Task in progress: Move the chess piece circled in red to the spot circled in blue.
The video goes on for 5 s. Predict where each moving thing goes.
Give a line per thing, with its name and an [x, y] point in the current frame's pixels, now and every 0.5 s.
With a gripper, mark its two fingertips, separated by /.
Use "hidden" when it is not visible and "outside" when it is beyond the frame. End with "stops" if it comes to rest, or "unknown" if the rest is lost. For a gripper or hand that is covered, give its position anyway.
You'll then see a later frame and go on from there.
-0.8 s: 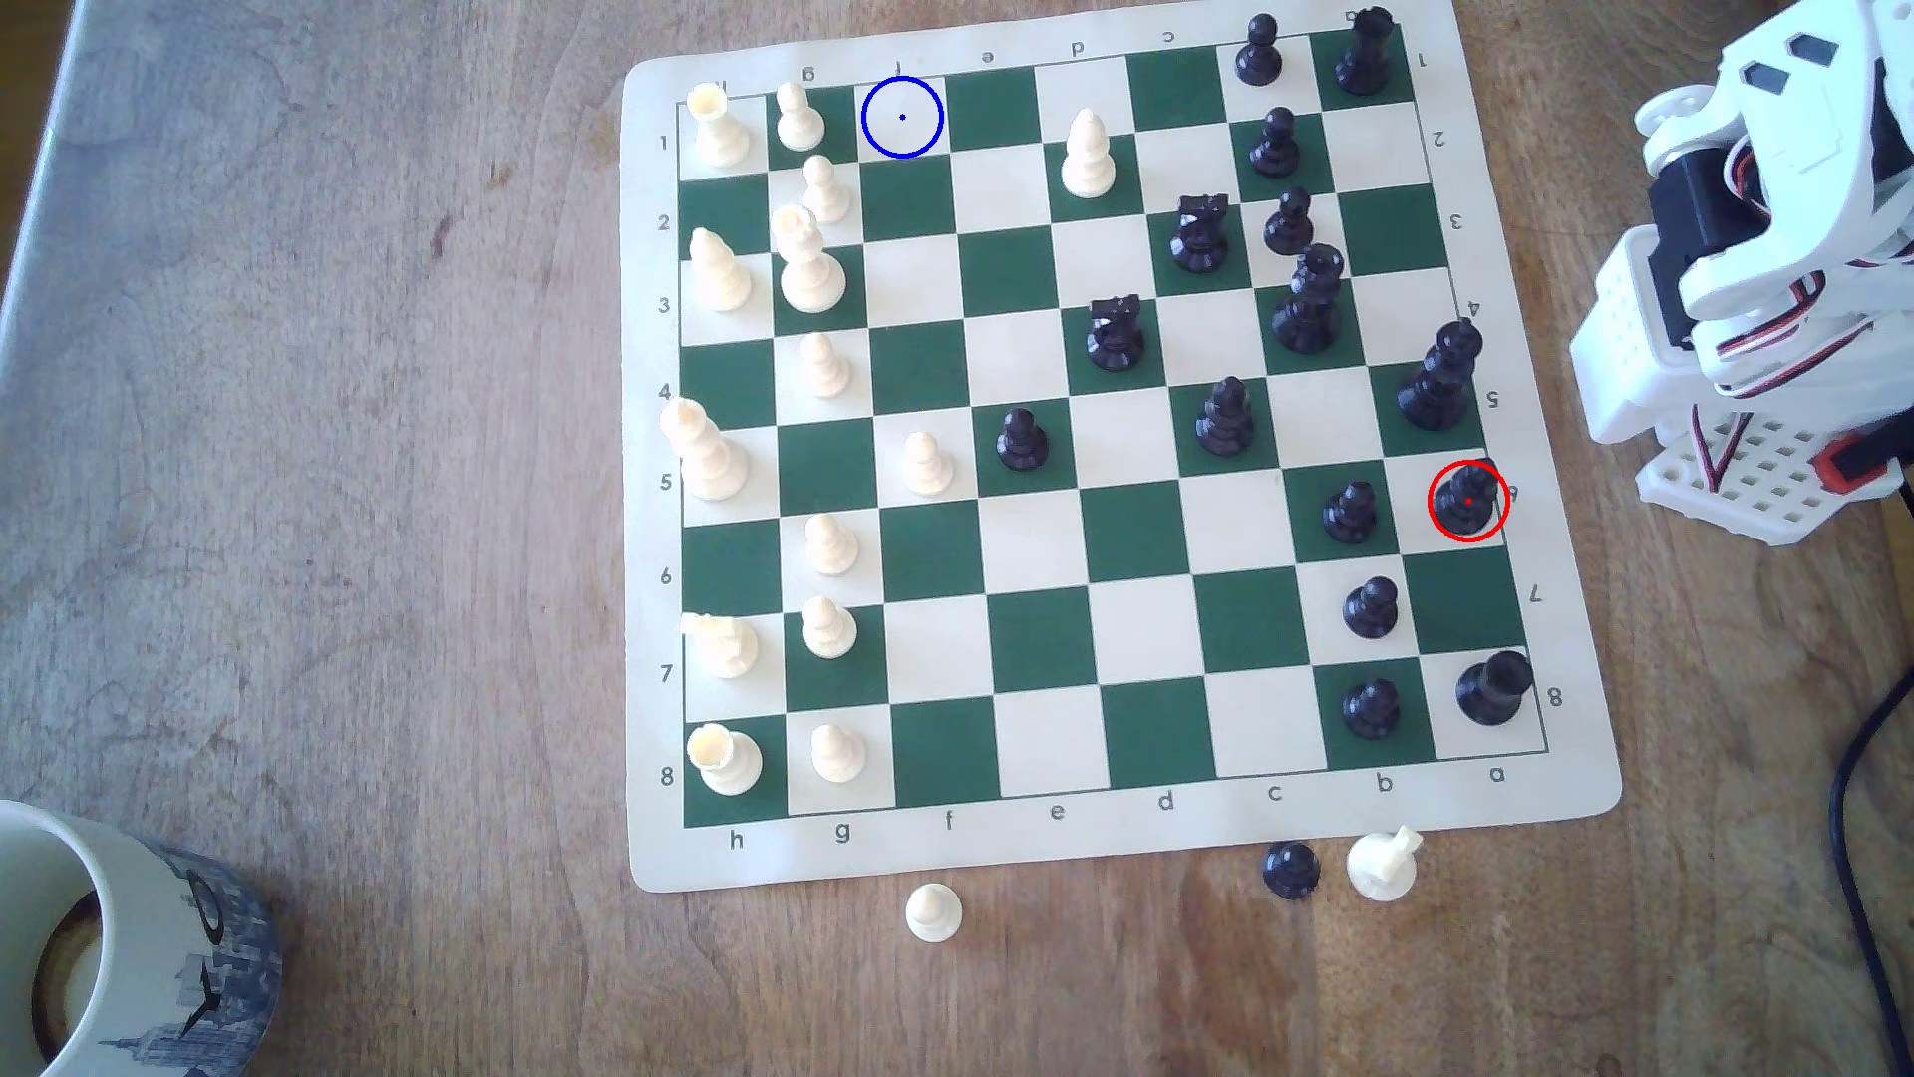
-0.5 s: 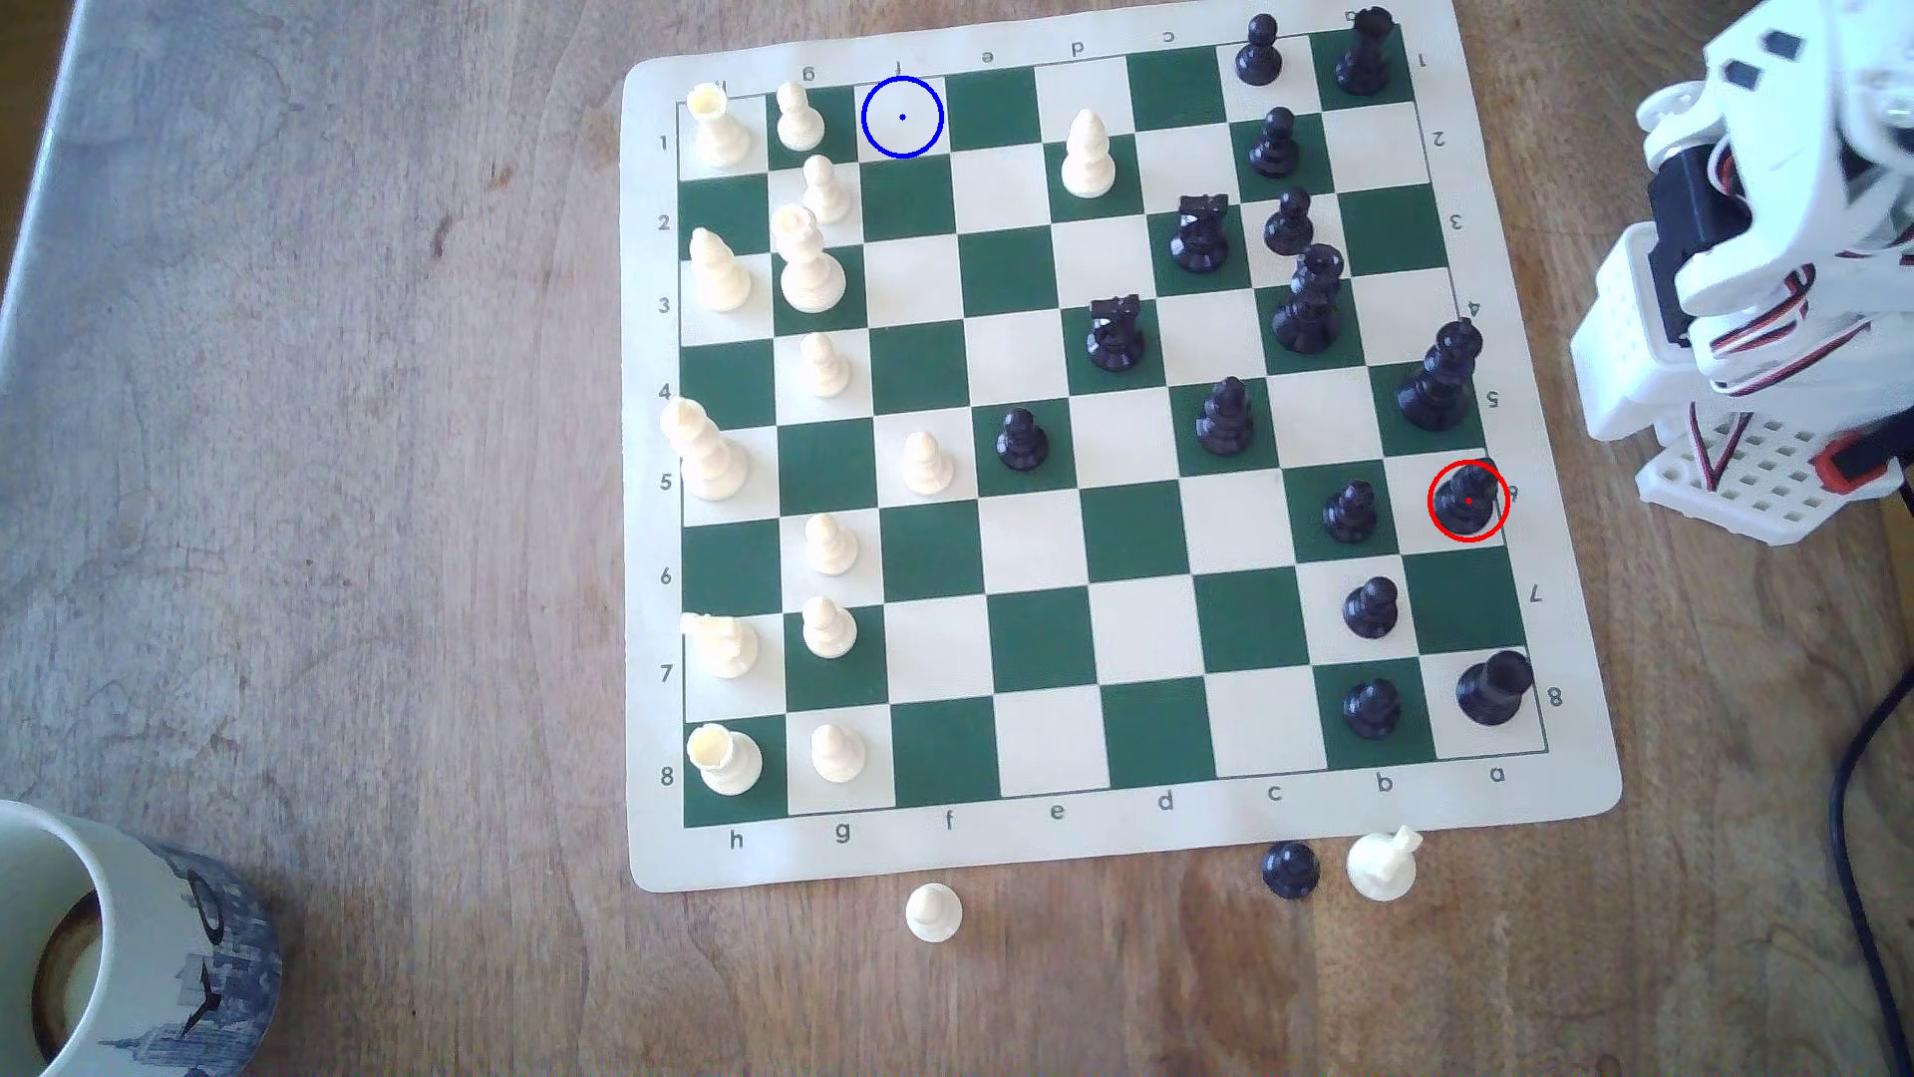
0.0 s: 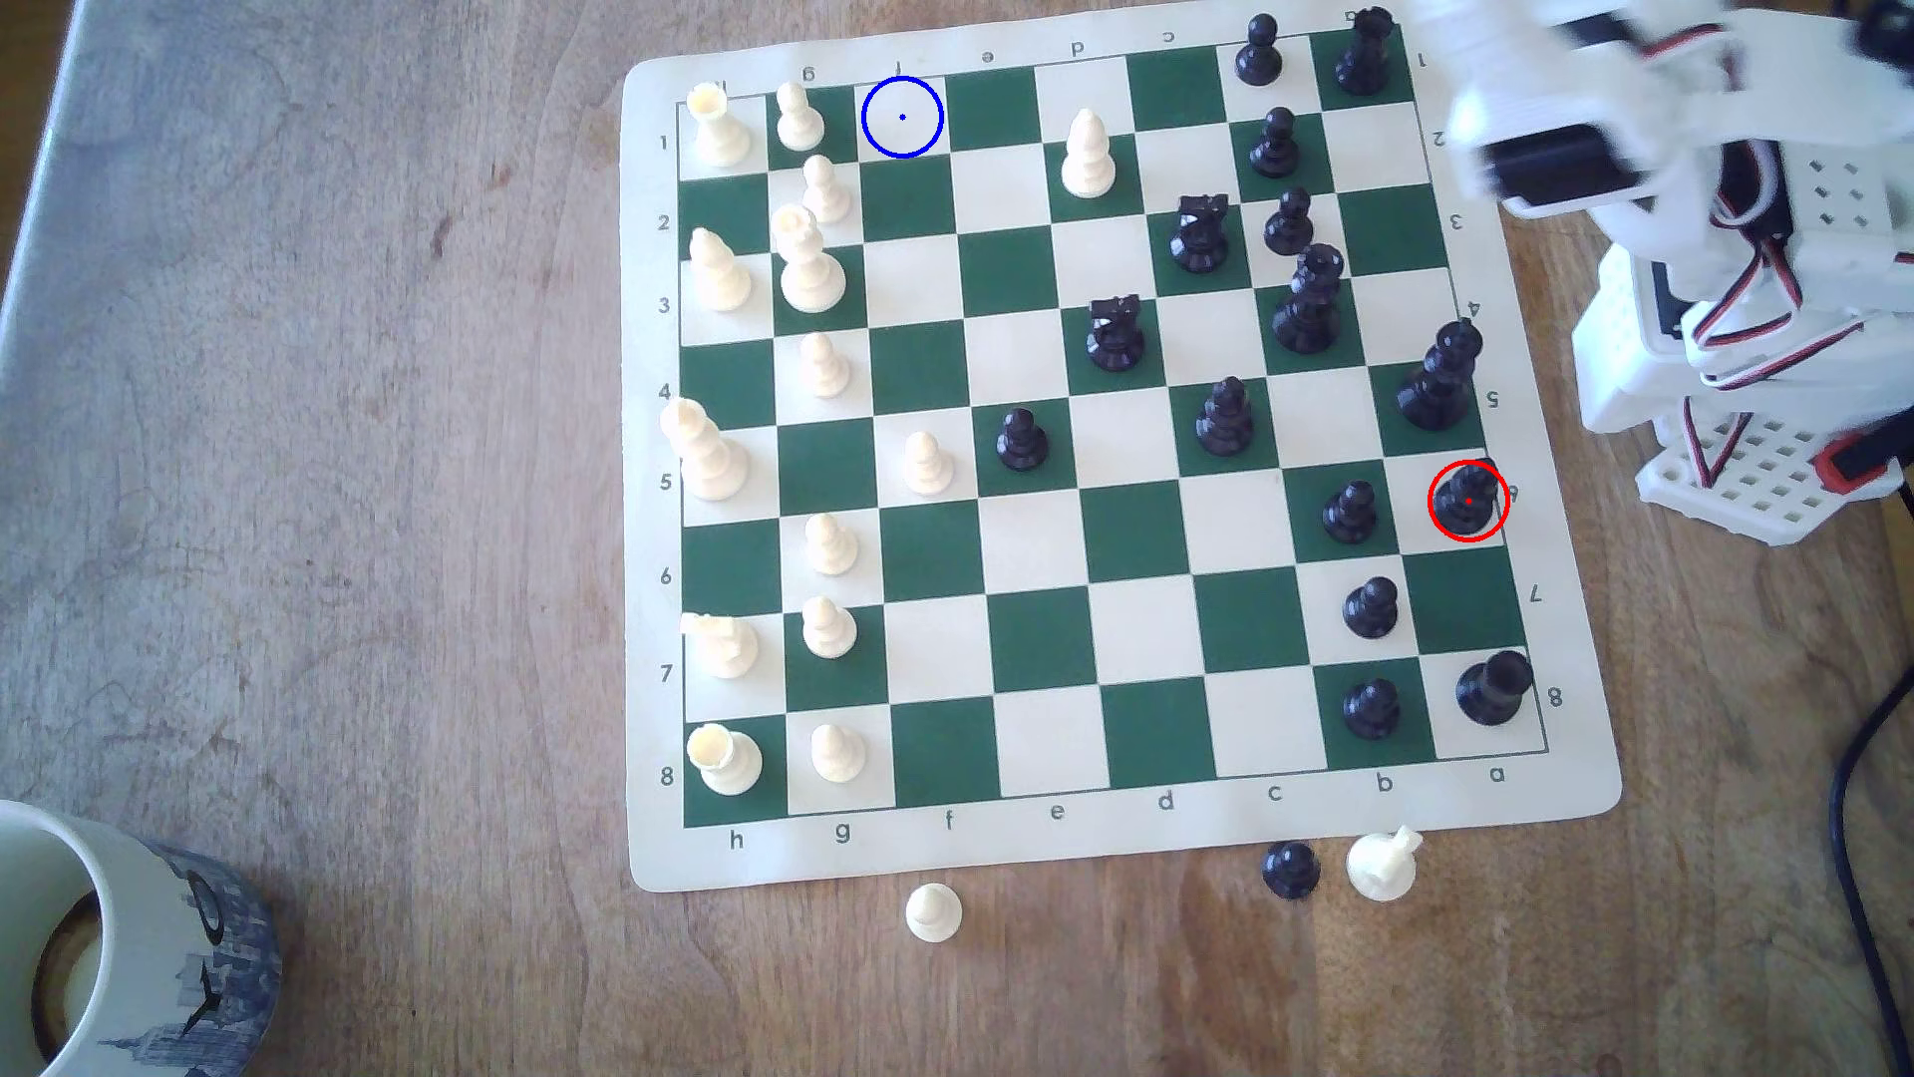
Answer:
black chess bishop: [1465, 500] [1465, 500] [1465, 500] [1465, 500] [1465, 500] [1465, 500] [1465, 500] [1465, 500] [1465, 500] [1473, 487] [1375, 405]
gripper: outside [1204, 158]/[1204, 155] [1436, 349]/[1427, 328] [1512, 413]/[1491, 369] [1536, 455]/[1501, 401] [1500, 477]/[1466, 429] [1503, 495]/[1470, 452] [1497, 501]/[1465, 460] [1501, 513]/[1481, 489] [1510, 507]/[1497, 491] [1411, 466]/[1401, 446]

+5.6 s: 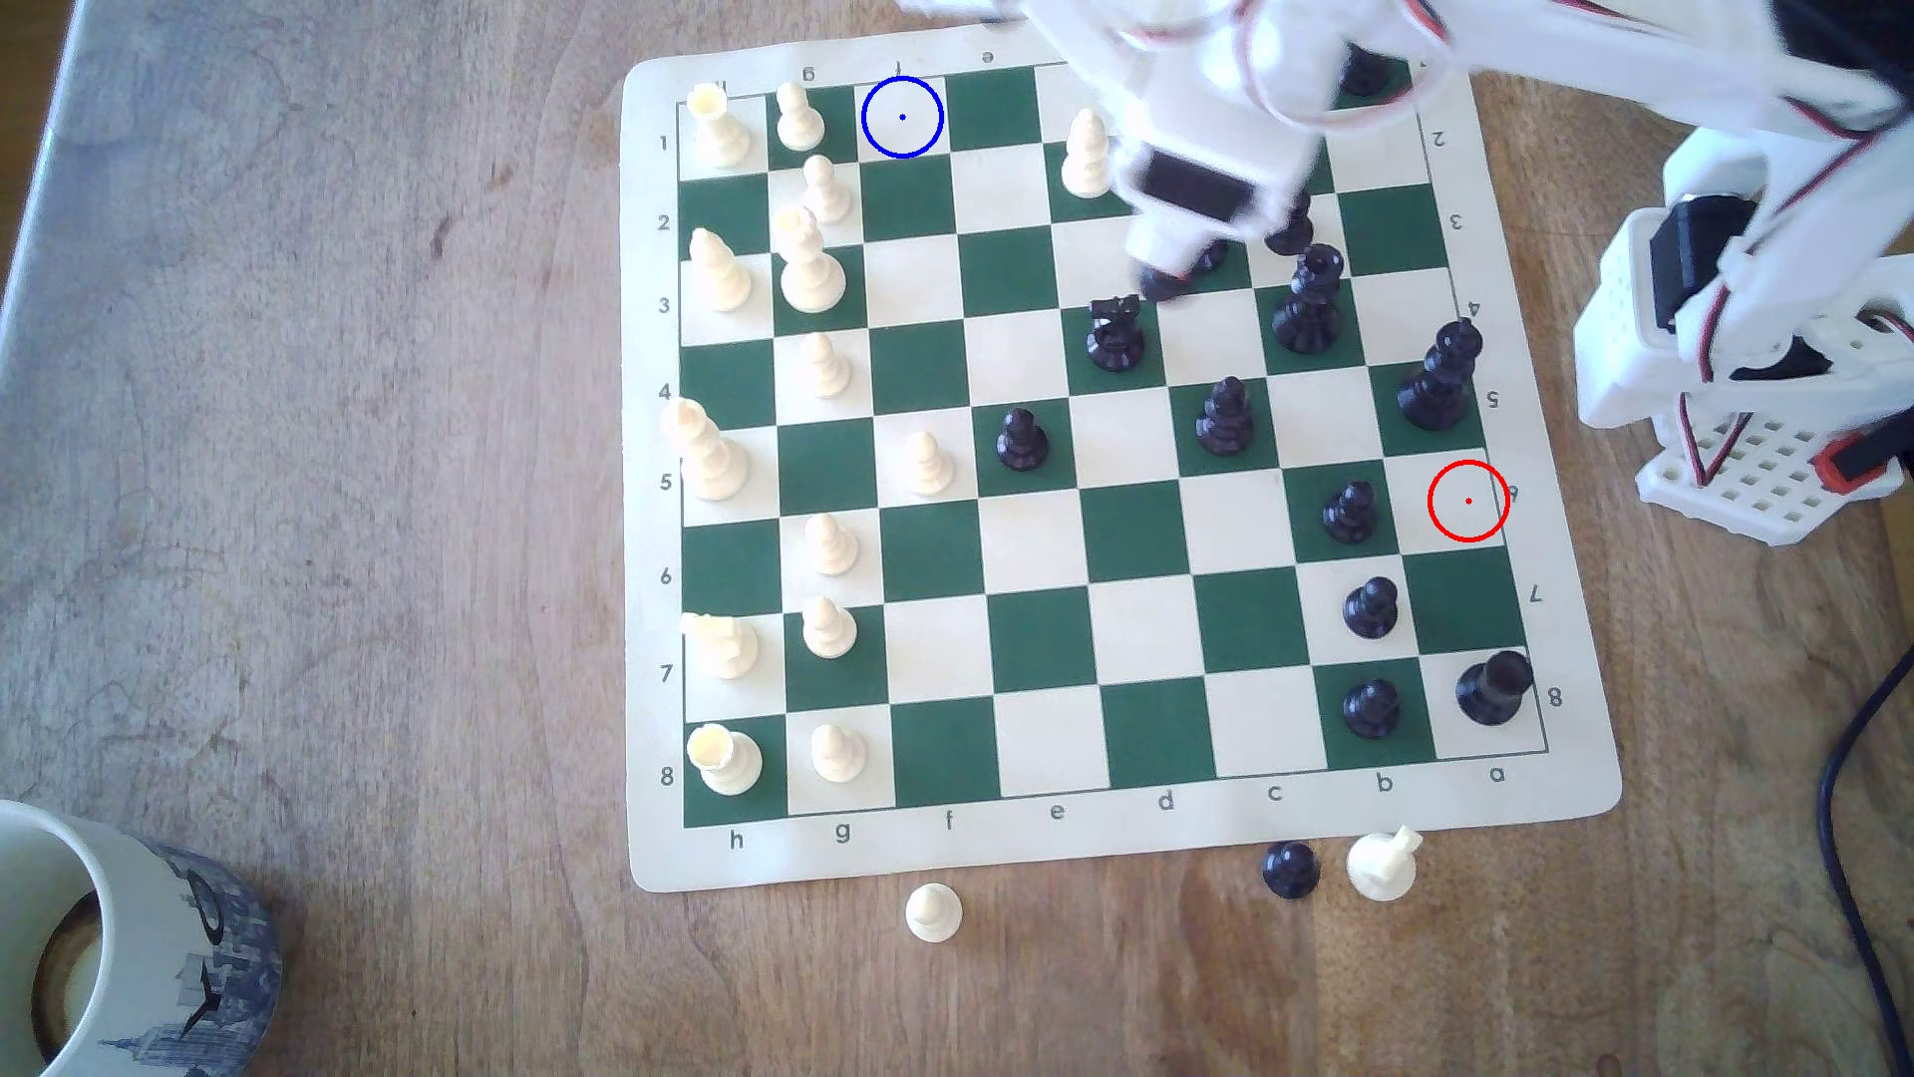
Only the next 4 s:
black chess bishop: [1169, 257] [981, 126] [915, 99] [906, 98] [907, 88] [911, 105] stops
gripper: [1152, 268]/[1155, 248] [962, 126]/[969, 109] [899, 99]/[907, 83] [889, 103]/[896, 87] [889, 83]/[897, 68] [882, 106]/[889, 90] [887, 98]/[920, 34] [994, 187]/[1016, 102] [966, 344]/[960, 289]

